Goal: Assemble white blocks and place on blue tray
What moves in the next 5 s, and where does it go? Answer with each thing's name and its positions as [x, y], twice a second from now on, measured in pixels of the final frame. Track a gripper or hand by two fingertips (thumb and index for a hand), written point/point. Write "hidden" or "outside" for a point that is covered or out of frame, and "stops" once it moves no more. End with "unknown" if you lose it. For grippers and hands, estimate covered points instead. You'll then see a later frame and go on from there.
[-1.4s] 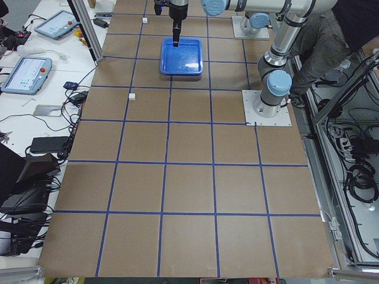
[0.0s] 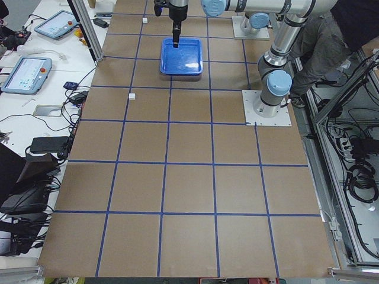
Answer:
hand on the left: outside outside outside outside outside outside outside [360, 25]/[357, 30] [339, 31]/[336, 35] [318, 36]/[315, 40] [309, 51]/[307, 55]
hand on the right: outside outside outside outside outside outside outside outside outside [377, 17]/[373, 21] [375, 37]/[368, 41]
robot's left gripper: [175, 49]/[177, 37] [175, 48]/[176, 36] [168, 52]/[170, 39] [151, 60]/[155, 48] [137, 70]/[145, 59] [128, 83]/[142, 75] [125, 90]/[141, 87] [123, 93]/[138, 93] [123, 95]/[138, 96] [125, 96]/[139, 97] [126, 97]/[141, 98]
robot's right gripper: outside outside outside outside outside outside outside outside [155, 4]/[146, 3] [152, 10]/[142, 9] [150, 15]/[139, 14]

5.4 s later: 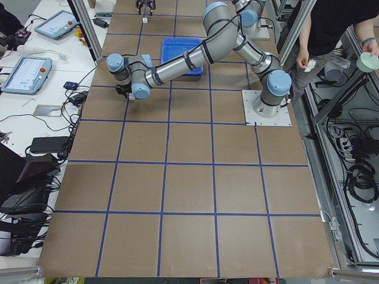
small white block: [132, 96] [132, 96] [134, 90] [143, 77] [156, 67] [164, 62] [173, 57] [178, 57] [182, 58] hidden hidden
small white block: [145, 20] [145, 20] [145, 20] [145, 20] [145, 19] [146, 17] [146, 15] [152, 17] [161, 21] [167, 29] [173, 36]
hand on the left: [307, 64]/[304, 69] [323, 105]/[319, 110] [334, 129]/[329, 134] [337, 135]/[332, 139] [336, 133]/[331, 138] [335, 132]/[329, 137] [333, 131]/[328, 136] [333, 131]/[328, 137] [334, 132]/[330, 137] outside outside
robot's left gripper: [127, 98]/[140, 98] [129, 98]/[137, 99] [129, 93]/[135, 94] [141, 79]/[147, 79] [158, 63]/[164, 63] [169, 54]/[175, 54] [172, 55]/[177, 55] [177, 60]/[182, 60] [180, 60]/[185, 60] [182, 60]/[187, 60] [183, 61]/[188, 61]
robot's right gripper: [150, 17]/[140, 16] [149, 20]/[139, 19] [149, 21]/[138, 19] [148, 21]/[138, 20] [146, 22]/[140, 21] [144, 20]/[140, 19] [147, 16]/[142, 15] [154, 17]/[150, 17] [164, 23]/[159, 23] [171, 30]/[166, 30] [177, 37]/[172, 38]

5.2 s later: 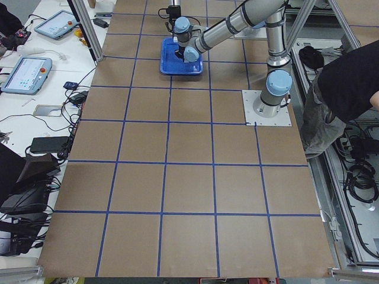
robot's right gripper: [178, 41]/[174, 41] [180, 46]/[176, 46] [182, 48]/[177, 47] [184, 49]/[179, 49] [186, 50]/[181, 50] [188, 51]/[183, 51] [189, 53]/[184, 53] [189, 54]/[185, 54] [190, 54]/[185, 55] stops

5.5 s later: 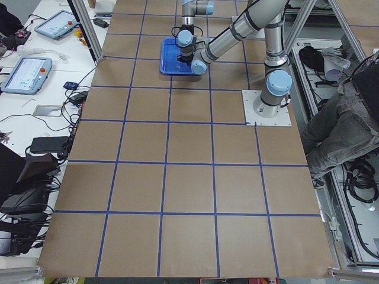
robot's left gripper: [188, 64]/[188, 64] [188, 64]/[188, 64] [188, 64]/[188, 64] [186, 63]/[186, 63] [179, 60]/[179, 60] [171, 47]/[177, 46] [170, 33]/[182, 28] [179, 35]/[191, 24] [183, 40]/[188, 29] [174, 44]/[177, 33] [174, 46]/[177, 35]
robot's right gripper: [190, 57]/[185, 57] [192, 57]/[186, 57] [193, 57]/[184, 56] [193, 54]/[181, 53] [192, 48]/[180, 46] [185, 36]/[178, 32] [177, 15]/[176, 9] outside outside stops

